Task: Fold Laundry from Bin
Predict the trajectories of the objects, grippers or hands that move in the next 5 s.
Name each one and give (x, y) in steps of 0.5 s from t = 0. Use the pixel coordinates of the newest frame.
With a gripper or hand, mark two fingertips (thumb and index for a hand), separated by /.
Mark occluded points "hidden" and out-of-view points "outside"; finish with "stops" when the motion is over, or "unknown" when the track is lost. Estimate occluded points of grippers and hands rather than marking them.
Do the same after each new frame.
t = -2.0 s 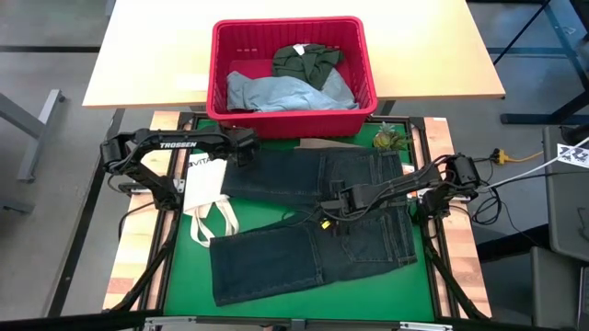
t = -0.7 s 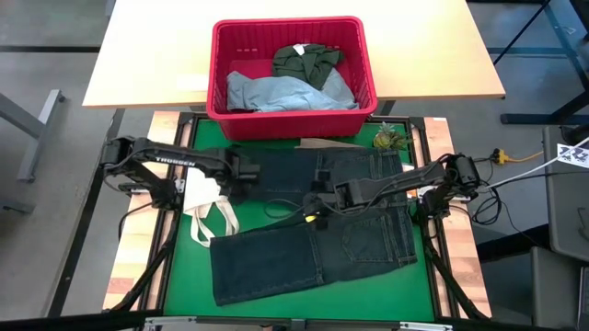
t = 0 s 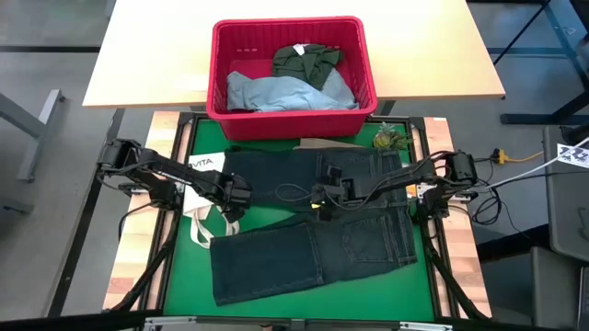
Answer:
white tote bag: (209, 197) (210, 210) stops
left gripper: (227, 222)/(235, 221) (228, 234)/(236, 232) (225, 222)/(233, 221) (225, 202)/(233, 201) (224, 183)/(234, 181) (222, 182)/(233, 180) (220, 194)/(230, 192) (216, 235)/(228, 230) (212, 256)/(224, 248) (217, 266)/(230, 256) (221, 268)/(232, 258)
right gripper: (312, 208)/(314, 194) (314, 209)/(316, 195) (310, 208)/(311, 194) (307, 209)/(308, 196) (305, 211)/(306, 197) (306, 210)/(307, 196) (310, 208)/(311, 194) (322, 242)/(320, 228) (331, 260)/(326, 246) stops
human hand: outside outside (60, 309)/(63, 315) outside outside outside (74, 175)/(68, 188) (79, 131)/(70, 141) (87, 65)/(80, 75) (87, 15)/(83, 23) outside

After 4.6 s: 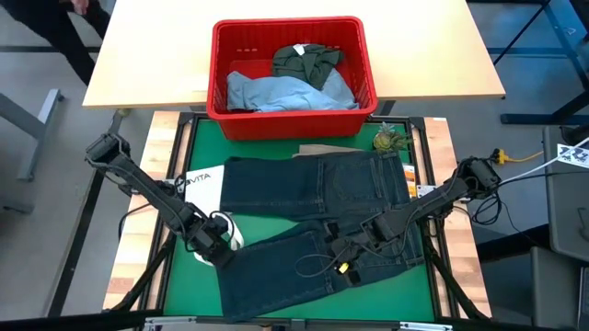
dark blue jeans: (318, 232) (319, 232) (319, 233) (321, 233) (325, 231) (328, 227) (330, 225) (331, 222) (332, 220) (334, 218) (335, 216)
left gripper: (219, 268)/(232, 257) (222, 268)/(232, 259) (225, 268)/(233, 260) (231, 268)/(237, 262) (249, 255)/(253, 250) (260, 243)/(264, 239) (266, 237)/(269, 234) (271, 232)/(274, 228) (280, 227)/(283, 223) (289, 222)/(292, 218) (298, 217)/(301, 213)
right gripper: (332, 262)/(327, 248) (332, 261)/(327, 250) (331, 260)/(328, 251) (331, 260)/(329, 254) (320, 275)/(318, 270) (311, 284)/(309, 280) (308, 282)/(306, 278) (305, 281)/(303, 277) (314, 278)/(312, 275) (325, 276)/(324, 272) (336, 274)/(335, 270)

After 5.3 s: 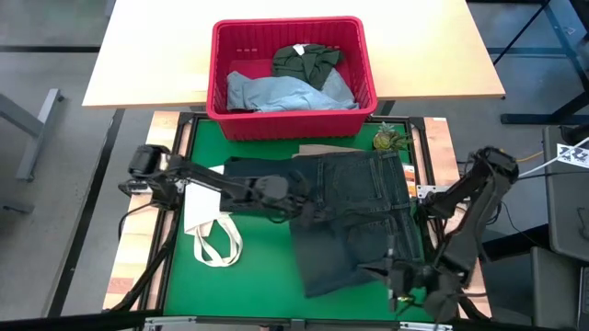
left gripper: (318, 216)/(321, 212) (356, 213)/(358, 209) (372, 213)/(373, 209) (371, 215)/(373, 211) (363, 219)/(368, 211) (360, 218)/(369, 207) (355, 211)/(367, 198) (342, 204)/(355, 195) (329, 217)/(344, 213) (329, 226)/(343, 222) (329, 235)/(341, 230)
right gripper: (360, 268)/(359, 265) (398, 259)/(398, 255) (412, 254)/(412, 251) (412, 255)/(412, 252) (417, 261)/(417, 252) (418, 260)/(419, 246) (418, 260)/(419, 246) (421, 257)/(421, 244) (425, 255)/(426, 240) (402, 236)/(400, 222) (378, 218)/(374, 204)

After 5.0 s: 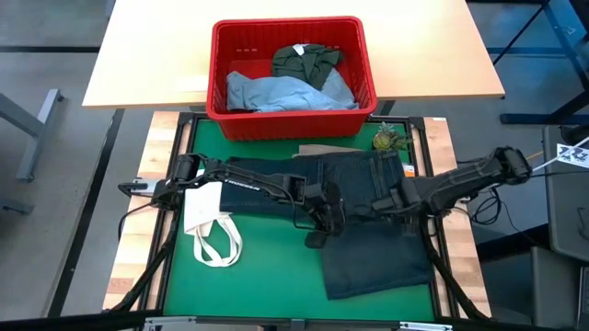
left gripper: (329, 235)/(341, 230) (329, 237)/(340, 232) (328, 240)/(339, 235) (329, 242)/(337, 239) (326, 238)/(334, 235) (323, 235)/(331, 231) (313, 231)/(324, 227) (275, 219)/(285, 210) (246, 208)/(255, 197) (227, 200)/(236, 189) (221, 197)/(229, 186)
right gripper: (378, 218)/(374, 204) (378, 218)/(373, 205) (378, 218)/(373, 206) (377, 217)/(374, 209) (375, 214)/(371, 207) (372, 212)/(369, 205) (371, 210)/(368, 201) (375, 208)/(372, 196) (378, 207)/(375, 193) stops

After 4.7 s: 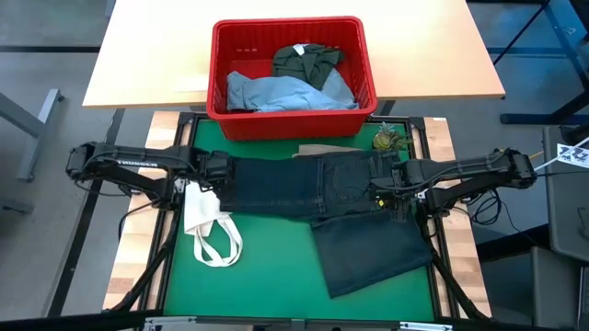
left gripper: (220, 197)/(228, 186) (221, 196)/(230, 186) (223, 196)/(231, 186) (223, 195)/(230, 188) (218, 192)/(222, 187) (218, 185)/(222, 181) (237, 179)/(240, 175) (258, 194)/(260, 190) (260, 200)/(263, 196) (262, 206)/(265, 202) (262, 210)/(265, 206)
right gripper: (380, 206)/(377, 192) (380, 206)/(377, 192) (380, 206)/(377, 192) (380, 206)/(377, 192) (379, 206)/(377, 193) (375, 205)/(372, 191) (365, 198)/(362, 184) (343, 186)/(341, 170) (313, 183)/(311, 168) (282, 181)/(280, 166) (276, 171)/(275, 162)

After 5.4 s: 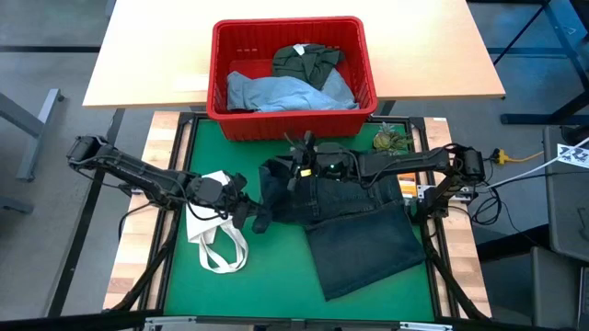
left gripper: (262, 212)/(265, 209) (274, 203)/(276, 199) (298, 198)/(300, 195) (329, 198)/(332, 194) (361, 197)/(364, 193) (367, 195)/(373, 186) (357, 191)/(368, 179) (337, 186)/(352, 176) (308, 189)/(322, 178) (297, 200)/(310, 189) (299, 210)/(312, 200)
right gripper: (276, 163)/(275, 159) (316, 161)/(315, 157) (341, 160)/(340, 156) (356, 160)/(355, 157) (372, 161)/(371, 157) (378, 165)/(377, 156) (378, 170)/(377, 154) (378, 176)/(377, 160) (378, 186)/(375, 170) (372, 192)/(369, 177) (369, 200)/(366, 187)

